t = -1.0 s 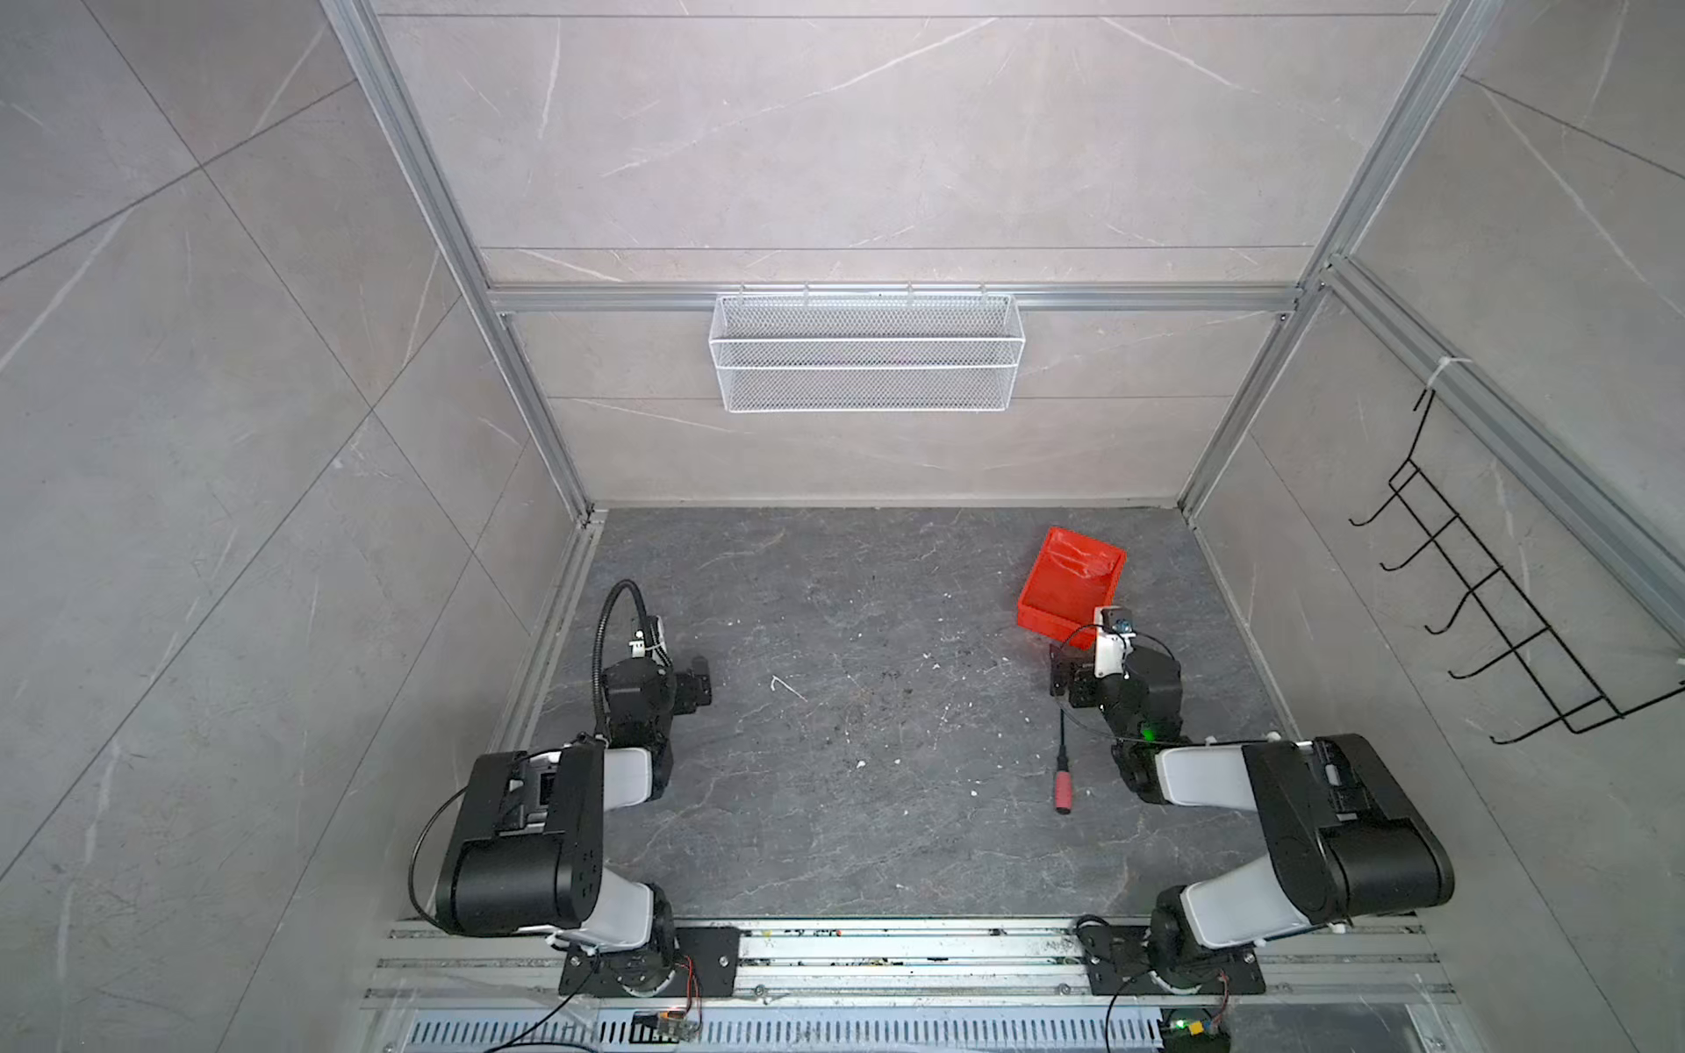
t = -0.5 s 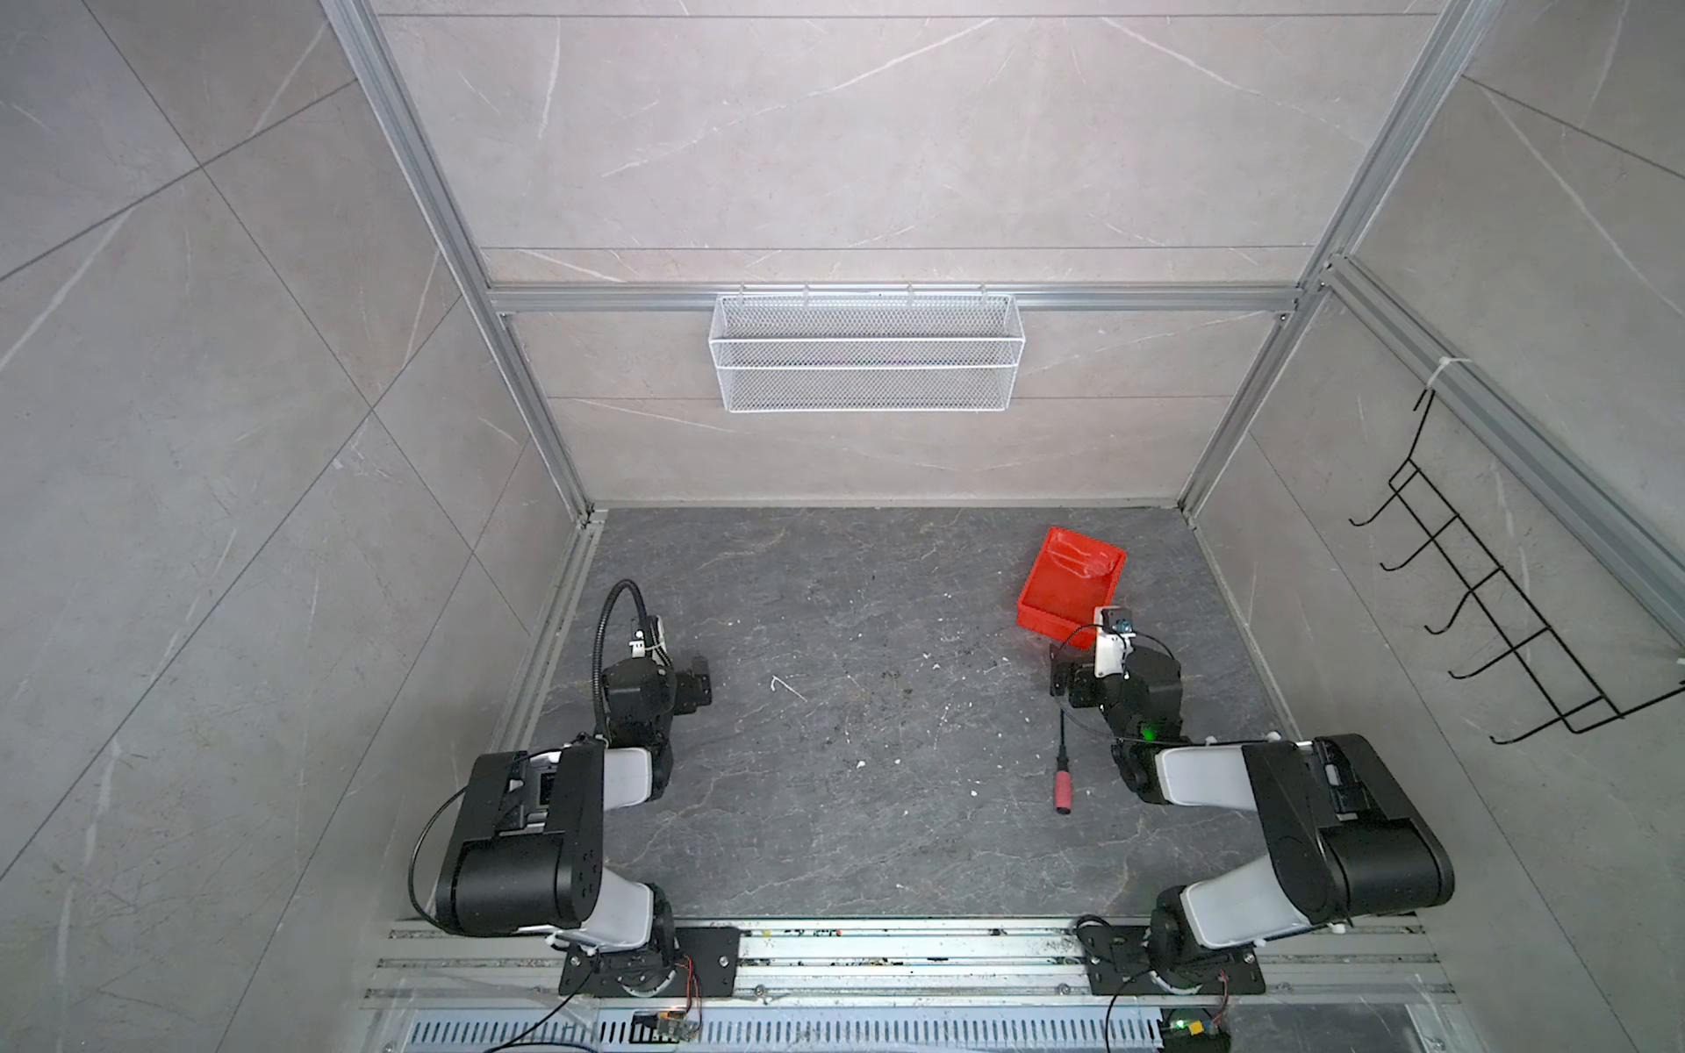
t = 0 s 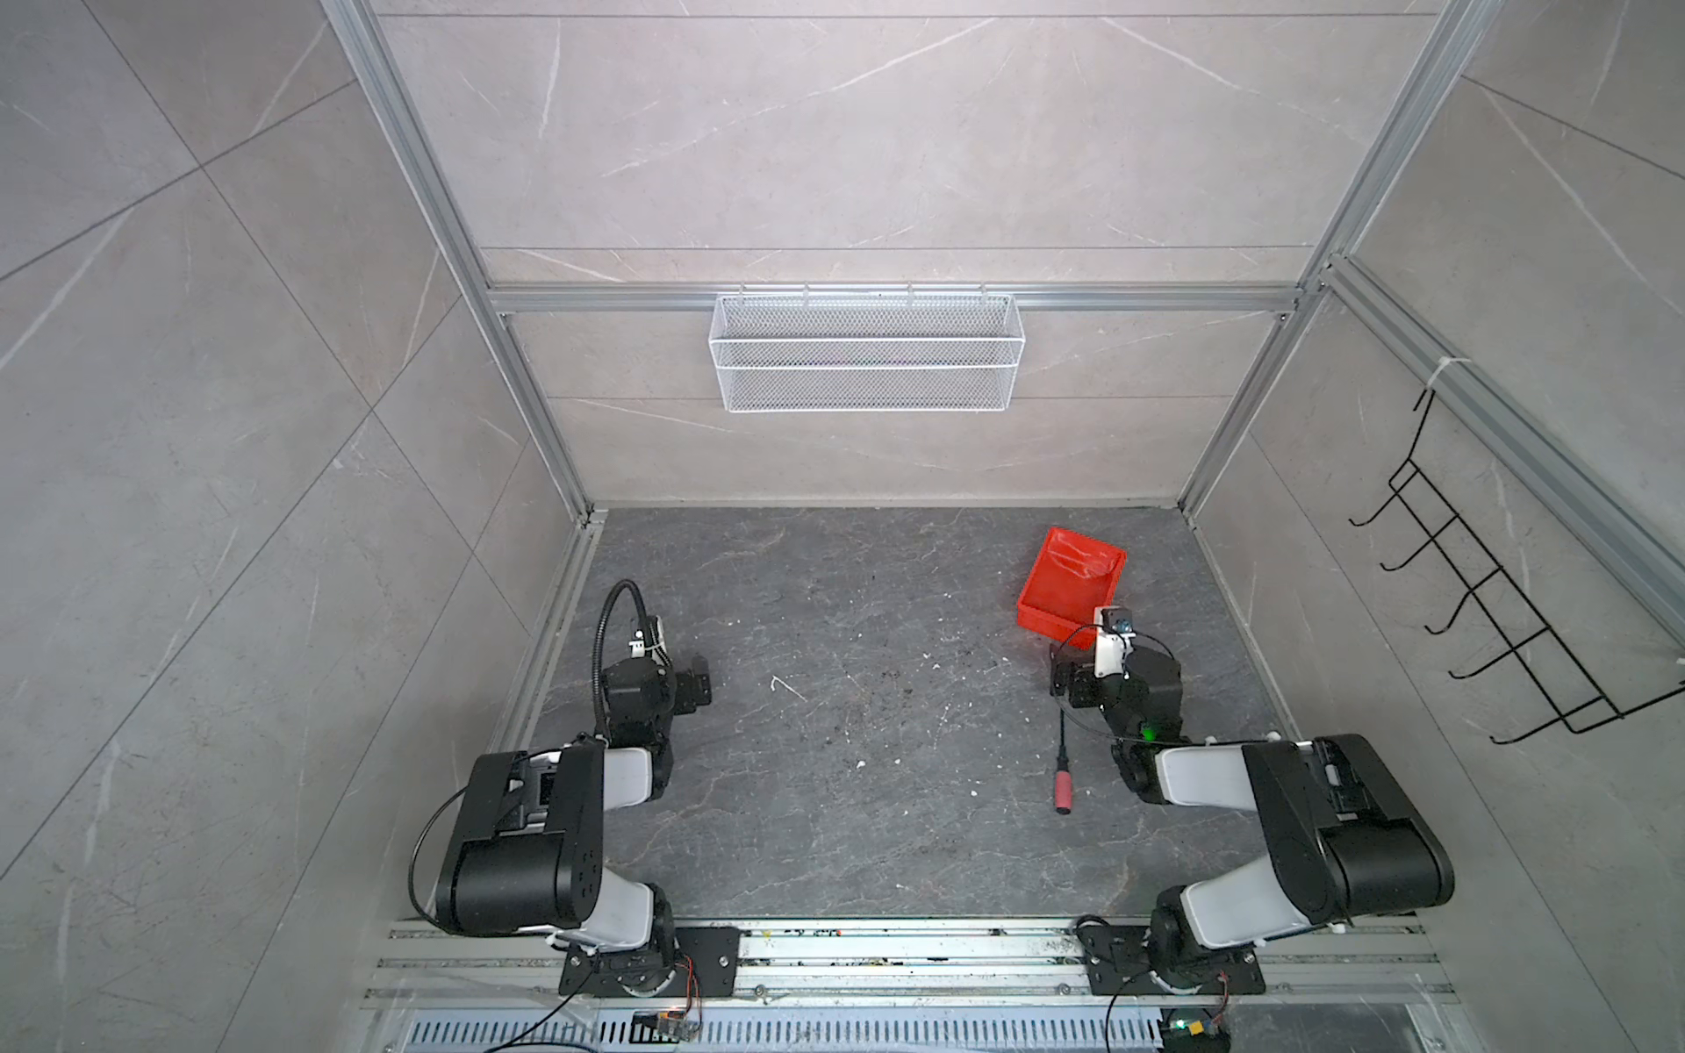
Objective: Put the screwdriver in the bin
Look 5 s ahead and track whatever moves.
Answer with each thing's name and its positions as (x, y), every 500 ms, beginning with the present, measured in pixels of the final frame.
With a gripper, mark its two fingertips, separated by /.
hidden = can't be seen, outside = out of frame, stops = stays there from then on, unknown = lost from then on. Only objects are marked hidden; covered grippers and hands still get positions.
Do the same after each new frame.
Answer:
left gripper: (698, 661)/(706, 661) (716, 648)/(724, 648) (806, 671)/(814, 677) (864, 745)/(869, 753) (883, 780)/(886, 787) (885, 782)/(887, 790) (885, 782)/(888, 790) (888, 779)/(890, 787) (891, 759)/(894, 767) (900, 725)/(906, 733) (920, 677)/(925, 685)
right gripper: (1050, 650)/(1061, 650) (1066, 637)/(1077, 637) (1082, 640)/(1098, 640) (1045, 703)/(1069, 695) (1033, 750)/(1066, 749) (1042, 778)/(1074, 778) (1054, 781)/(1069, 781) (1054, 771)/(1068, 771) (1043, 713)/(1056, 713) (1028, 652)/(1041, 652) (1037, 586)/(1050, 588)

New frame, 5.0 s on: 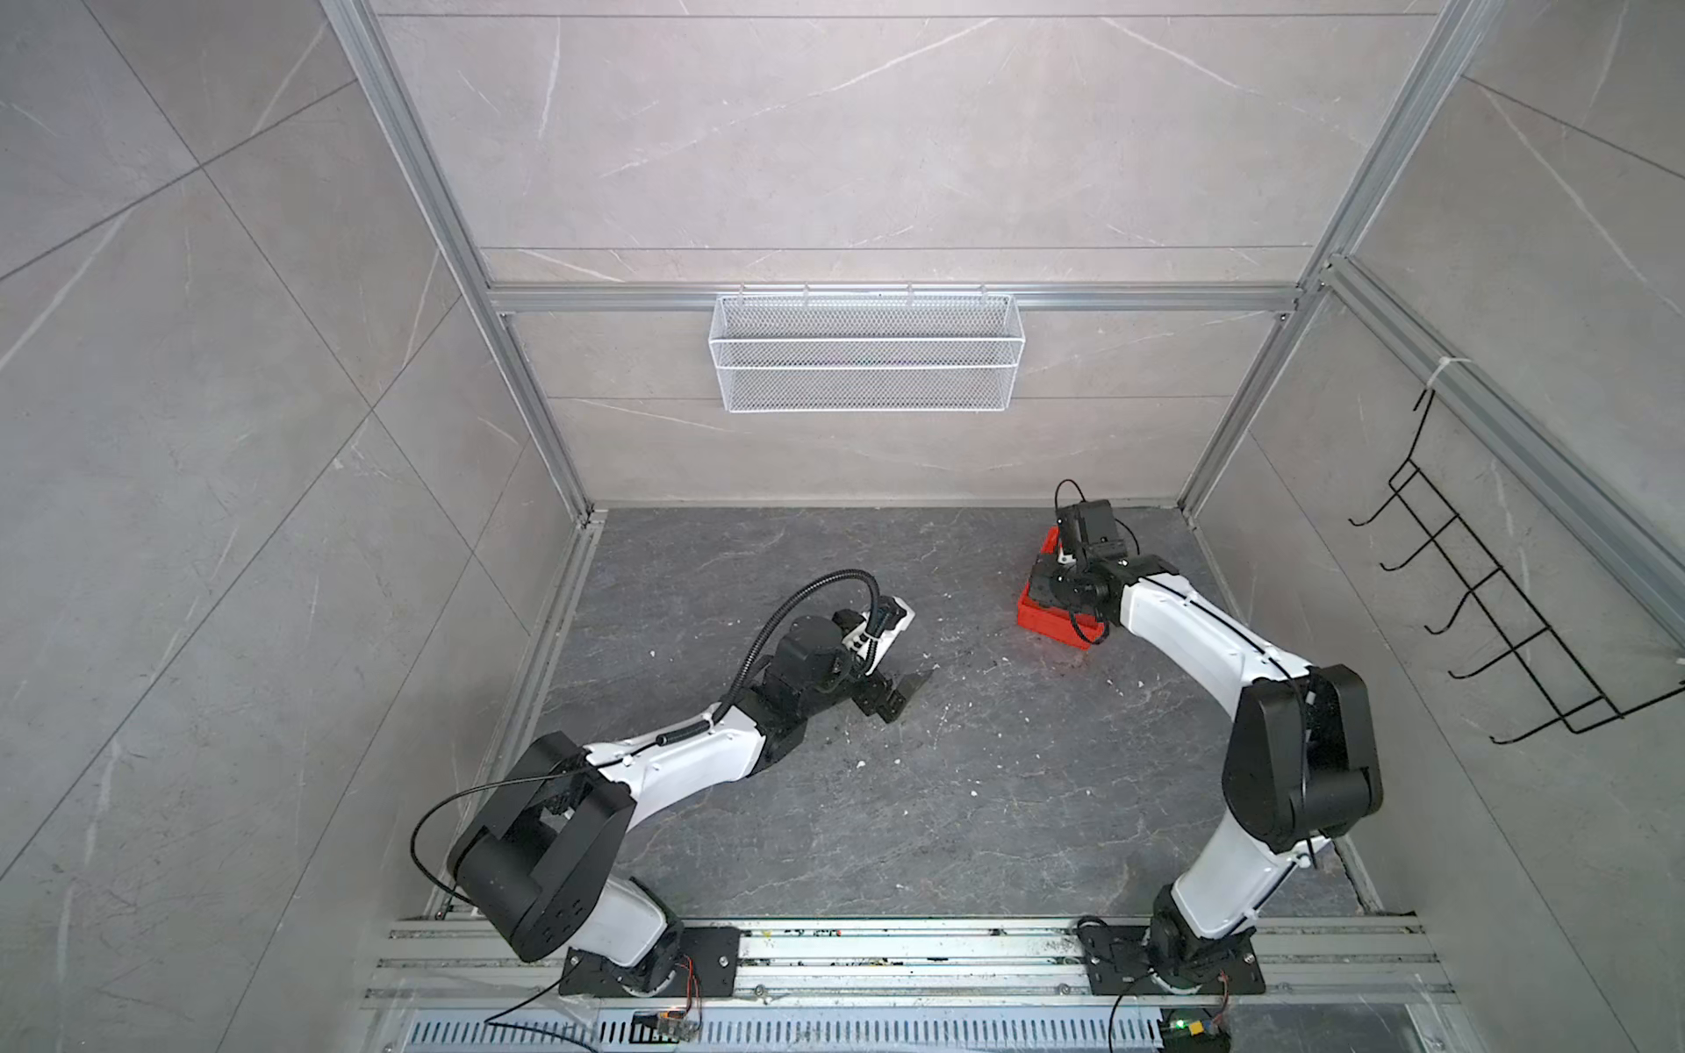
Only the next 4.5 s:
left gripper: (922, 674)/(927, 682) (943, 685)/(949, 693) (951, 686)/(956, 694) (950, 682)/(956, 690) (887, 669)/(894, 674) (798, 677)/(806, 680) (713, 684)/(721, 684) (706, 674)/(714, 674) (699, 664)/(707, 664) (695, 658)/(703, 658)
right gripper: (1037, 582)/(1050, 584) (1042, 586)/(1055, 589) (1042, 587)/(1058, 590) (1040, 576)/(1066, 582) (1053, 564)/(1076, 564) (1052, 617)/(1070, 617) (1050, 666)/(1064, 666) (1050, 660)/(1063, 660) stops

